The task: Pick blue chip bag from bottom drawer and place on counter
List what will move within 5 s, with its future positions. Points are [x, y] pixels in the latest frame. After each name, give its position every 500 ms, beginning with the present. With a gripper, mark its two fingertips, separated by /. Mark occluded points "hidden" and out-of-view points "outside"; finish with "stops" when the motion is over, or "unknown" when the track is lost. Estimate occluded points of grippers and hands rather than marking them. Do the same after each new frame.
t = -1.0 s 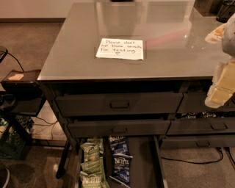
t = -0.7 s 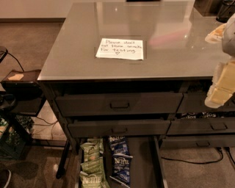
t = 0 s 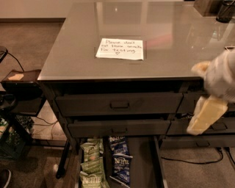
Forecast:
robot gripper: [192, 69]/[191, 132] [170, 94]/[168, 148] [163, 102]/[161, 153] [155, 111]/[155, 159] [146, 120]/[146, 164] [143, 132]/[143, 173] [141, 138]/[142, 176] [140, 140]/[141, 178] [137, 145]/[138, 181] [132, 149]/[134, 184] [129, 153]/[131, 187]

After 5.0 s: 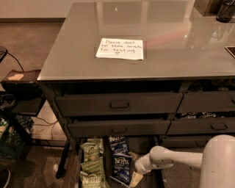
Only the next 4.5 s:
robot gripper: [129, 153]/[131, 187] [127, 154]/[130, 187] [127, 155]/[129, 187] [125, 155]/[126, 187] [124, 156]/[125, 187] [122, 157]/[123, 187] [120, 158]/[122, 185] [120, 160]/[121, 184] [120, 161]/[121, 182] [123, 162]/[123, 182]

